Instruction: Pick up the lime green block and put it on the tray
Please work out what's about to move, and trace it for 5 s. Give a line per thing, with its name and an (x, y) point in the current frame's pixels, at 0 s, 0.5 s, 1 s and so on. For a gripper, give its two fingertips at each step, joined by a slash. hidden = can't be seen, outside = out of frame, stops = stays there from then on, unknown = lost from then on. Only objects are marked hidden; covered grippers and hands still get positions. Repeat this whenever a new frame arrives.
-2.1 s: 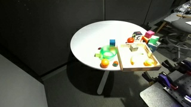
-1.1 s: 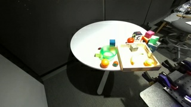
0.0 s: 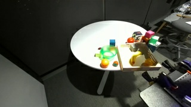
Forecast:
gripper: outside/(169, 3) (169, 5)/(160, 10) (165, 13)/(157, 17) (166, 18)/(161, 22) (166, 18)/(161, 22) (164, 23)/(159, 28) (161, 28)/(158, 32) (159, 32)/(156, 36) (155, 35)/(153, 39) (154, 38)/(152, 40) (155, 36)/(153, 38)

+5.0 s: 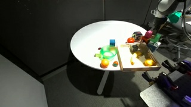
green block: (155, 38) (155, 38) (150, 44) (146, 47) (141, 47) (134, 47) (126, 48) (124, 48) stops
gripper: (155, 36)/(153, 38) (154, 36)/(153, 39) (149, 41)/(148, 44) (145, 45)/(144, 48) (140, 44)/(139, 47) (137, 44)/(134, 47) (136, 42)/(131, 47) (136, 40)/(131, 45) (139, 39)/(133, 44) (142, 39)/(136, 43) (142, 39)/(135, 43)

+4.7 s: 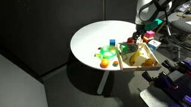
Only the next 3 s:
gripper: (142, 39)/(135, 43) (142, 40)/(136, 44) (142, 39)/(135, 43) (142, 37)/(136, 41) (147, 35)/(140, 40) (153, 34)/(146, 40) (156, 33)/(148, 39)

